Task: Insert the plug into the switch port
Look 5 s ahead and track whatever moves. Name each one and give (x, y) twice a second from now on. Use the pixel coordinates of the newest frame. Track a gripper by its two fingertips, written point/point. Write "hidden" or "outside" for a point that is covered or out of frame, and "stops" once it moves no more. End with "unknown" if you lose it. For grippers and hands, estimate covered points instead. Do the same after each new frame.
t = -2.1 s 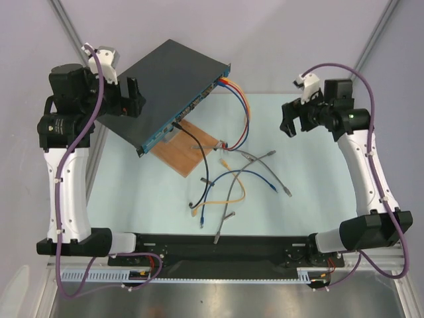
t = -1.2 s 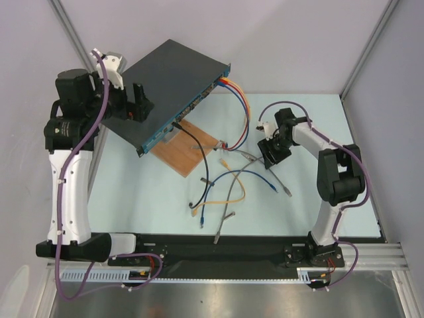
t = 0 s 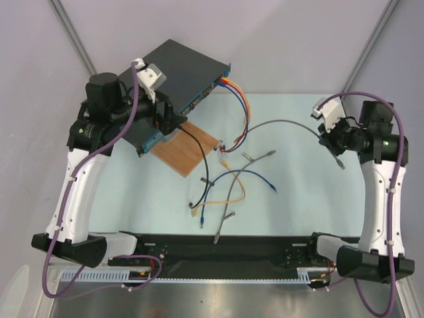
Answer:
grey ethernet cable: (286, 121) (280, 109) (261, 98) (254, 96) (250, 123) (251, 141) (255, 149) (261, 148) (266, 147) (262, 155) (258, 161)
robot's left gripper: (169, 98)/(187, 116) (185, 103)/(199, 125) (193, 107)/(204, 132) (198, 124)/(200, 129) (200, 129)/(200, 130) (210, 137)/(210, 138) (212, 140)/(212, 140) (198, 129)/(207, 157) (203, 136)/(209, 160) (216, 134)/(220, 152) (213, 140)/(215, 157)
robot's right gripper: (321, 141)/(321, 141) (336, 112)/(336, 112) (313, 113)/(313, 113) (303, 112)/(303, 112) (287, 137)/(303, 111) (239, 144)/(242, 121) (222, 143)/(222, 143) (243, 142)/(243, 142) (244, 140)/(244, 140) (241, 148)/(241, 148) (234, 156)/(234, 156)

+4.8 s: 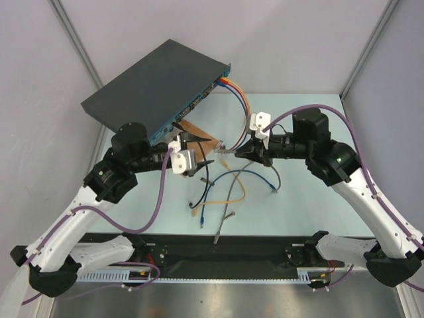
grey ethernet cable: (258, 160) (258, 164) (261, 167) (278, 170) (276, 177) (278, 176) (278, 172) (275, 141) (265, 119) (259, 124) (258, 123)
robot's left gripper: (212, 141)/(214, 160) (215, 145)/(216, 157) (220, 156)/(220, 156) (226, 166)/(226, 166) (227, 173)/(227, 173) (228, 172)/(228, 172) (224, 163)/(224, 164) (181, 110)/(196, 127) (172, 101)/(191, 116) (175, 99)/(194, 113) (175, 98)/(194, 111)
robot's right gripper: (236, 152)/(236, 152) (232, 158)/(232, 158) (234, 158)/(238, 140) (254, 148)/(261, 123) (243, 161)/(244, 150) (238, 167)/(238, 161) (237, 158)/(237, 158) (248, 101)/(248, 101) (240, 81)/(240, 81) (235, 87)/(235, 87) (233, 86)/(233, 86)

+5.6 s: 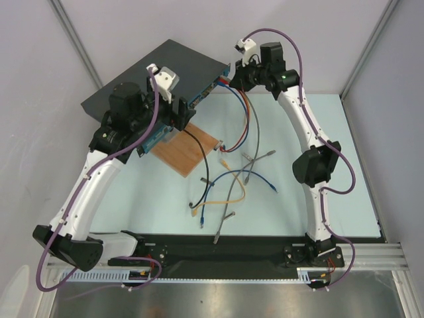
grey ethernet cable: (256, 122) (271, 110) (263, 124) (256, 125) (250, 124) (244, 123) (244, 123) (243, 124) (243, 125) (246, 119) (260, 119)
robot's left gripper: (176, 97)/(195, 110) (201, 91)/(215, 102) (206, 88)/(211, 88) (208, 92)/(210, 90) (201, 93)/(201, 93) (200, 90)/(200, 90) (200, 91)/(200, 91) (200, 92)/(200, 92) (200, 92)/(200, 92) (199, 94)/(199, 91) (174, 71)/(182, 70)
robot's right gripper: (232, 84)/(232, 84) (243, 78)/(243, 78) (222, 99)/(222, 99) (215, 100)/(215, 100) (210, 105)/(211, 101) (207, 98)/(208, 94) (207, 99)/(208, 94) (207, 101)/(208, 96) (207, 103)/(208, 97) (208, 100)/(208, 100) (235, 80)/(235, 80)

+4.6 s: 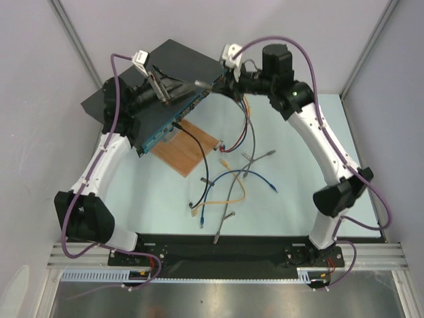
grey ethernet cable: (246, 117) (265, 119) (266, 121) (263, 119) (263, 120) stops
robot's left gripper: (194, 91)/(195, 85) (170, 73)/(181, 73) (166, 77)/(180, 79) (167, 77)/(181, 79) (167, 78)/(181, 80) (175, 103)/(191, 125) (170, 118)/(178, 140) (168, 119)/(171, 127) stops
robot's right gripper: (213, 88)/(213, 88) (238, 85)/(238, 85) (240, 84)/(240, 84) (234, 82)/(234, 82) (234, 83)/(234, 83) (235, 84)/(235, 84) (236, 81)/(236, 81) (238, 81)/(238, 81) (234, 87)/(234, 87) stops

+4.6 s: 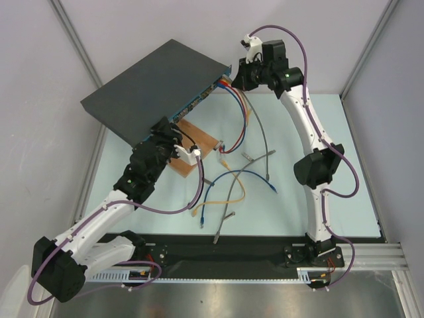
robot's right gripper: (233, 85)/(233, 85) (233, 86)/(233, 86) (233, 87)/(233, 87) (233, 87)/(233, 87) (234, 89)/(234, 89) (234, 88)/(234, 88) (232, 87)/(232, 87) (230, 84)/(230, 84) (229, 82)/(229, 82) (225, 77)/(225, 77) (223, 76)/(223, 76)

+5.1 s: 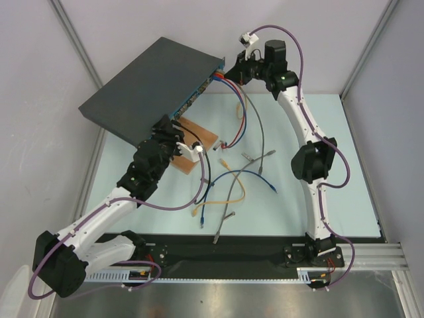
grey ethernet cable: (233, 185) (233, 185) (233, 185) (233, 185) (233, 185) (233, 185) (233, 185) (226, 184) (216, 180) (212, 171) (221, 156)
yellow ethernet cable: (231, 192) (231, 192) (231, 192) (231, 192) (231, 192) (231, 192) (231, 192) (231, 192) (231, 193) (224, 199) (222, 202)
robot's left gripper: (166, 117)/(169, 126) (168, 117)/(171, 126) (167, 117)/(170, 126) (167, 117)/(170, 126) (156, 119)/(167, 140) (194, 122)/(205, 147) (250, 167)/(252, 174) (250, 160)/(252, 167) (240, 163)/(240, 163) (222, 158)/(222, 158) (234, 128)/(234, 128)
robot's right gripper: (224, 76)/(224, 76) (226, 80)/(228, 78) (232, 81)/(232, 81) (232, 79)/(232, 79) (237, 85)/(249, 77) (282, 107)/(299, 101) (313, 132)/(325, 135) (320, 135)/(330, 139) (318, 129)/(326, 133) (304, 110)/(310, 111) (289, 102)/(296, 99)

